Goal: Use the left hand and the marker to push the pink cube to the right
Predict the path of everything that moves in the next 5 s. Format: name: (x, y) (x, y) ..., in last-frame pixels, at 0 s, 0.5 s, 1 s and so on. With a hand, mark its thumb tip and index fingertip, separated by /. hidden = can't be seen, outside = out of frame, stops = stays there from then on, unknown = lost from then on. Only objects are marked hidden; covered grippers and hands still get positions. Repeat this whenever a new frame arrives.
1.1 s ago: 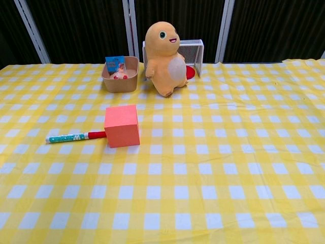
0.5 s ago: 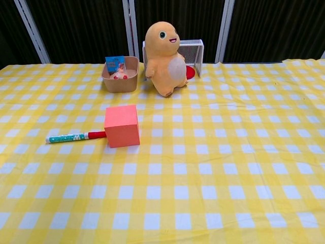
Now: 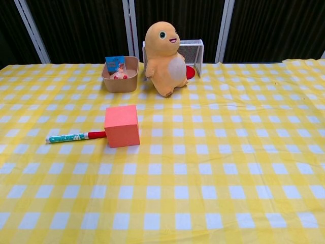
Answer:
teal marker with red cap: (77, 137) (77, 137) (77, 137) (77, 137) (74, 136) (65, 132) (51, 125) (77, 129) (101, 133) (112, 132) (118, 132)
pink cube: (122, 126) (122, 126) (122, 126) (122, 126) (122, 126) (122, 126) (122, 126) (128, 126) (145, 128) (157, 129) (162, 129)
left robot hand: outside (47, 135)/(52, 118) (56, 137)/(60, 125) (61, 141)/(63, 131) (61, 143)/(63, 133) (52, 138)/(53, 129) (38, 131)/(39, 122) (64, 135)/(65, 126) (89, 138)/(90, 129) (100, 138)/(100, 129) (104, 138)/(105, 129)

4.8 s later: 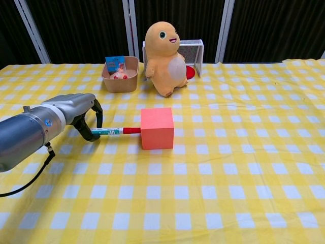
teal marker with red cap: (112, 131) (129, 132) (148, 130) (149, 132) (159, 134) (183, 136) (202, 143) (184, 133) (126, 125) (72, 131) (60, 139)
pink cube: (157, 129) (174, 130) (194, 132) (197, 133) (208, 134) (231, 137) (251, 140) (255, 141) stops
left robot hand: (99, 137)/(100, 128) (115, 138)/(116, 129) (134, 136)/(135, 127) (135, 137)/(136, 128) (144, 139)/(146, 129) (167, 142)/(169, 132) (185, 148)/(187, 137) (169, 139)/(170, 129) (111, 130)/(113, 120) (56, 136)/(58, 126) (43, 141)/(49, 125)

